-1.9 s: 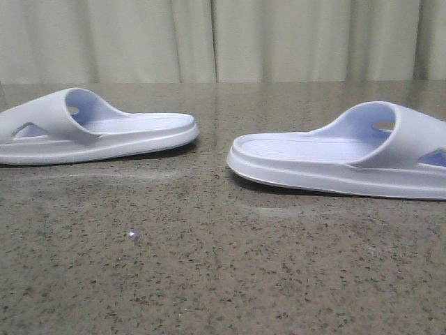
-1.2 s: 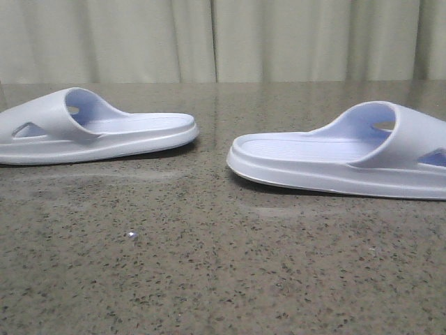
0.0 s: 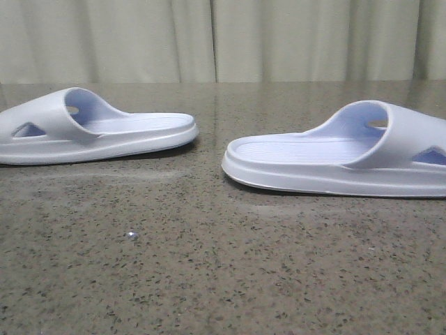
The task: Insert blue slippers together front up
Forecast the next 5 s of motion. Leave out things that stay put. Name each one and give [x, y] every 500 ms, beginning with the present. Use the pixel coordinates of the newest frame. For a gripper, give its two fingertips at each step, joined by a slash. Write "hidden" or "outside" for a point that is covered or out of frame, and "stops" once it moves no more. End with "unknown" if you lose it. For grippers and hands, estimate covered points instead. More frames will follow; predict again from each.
pale blue slipper: [93, 131] [93, 131] [94, 130] [92, 124] [86, 109] [90, 77] [102, 49] [126, 28] [127, 38] [119, 37] [114, 35]
pale blue slipper: [342, 154] [342, 154] [342, 154] [343, 148] [340, 112] [309, 53] [288, 15] [280, 15] [239, 30] [215, 30] [208, 28]
right gripper: outside outside outside outside outside outside outside outside [311, 33]/[321, 47] [292, 27]/[301, 38] [356, 11]/[365, 34]

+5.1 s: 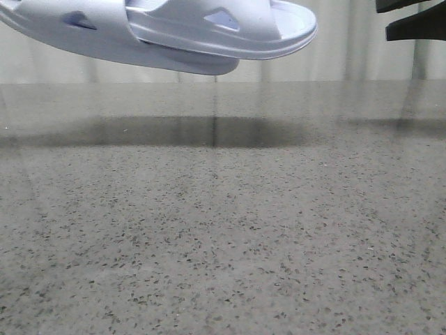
pale blue slipper: [113, 34] [109, 75] [106, 116] [108, 120] stops
pale blue slipper: [208, 27] [197, 59] [185, 91] [181, 87] [180, 86] [181, 87] stops
right gripper: [377, 7]/[387, 33] [390, 3]/[397, 27] [403, 0]/[408, 20] outside outside outside outside outside outside outside outside

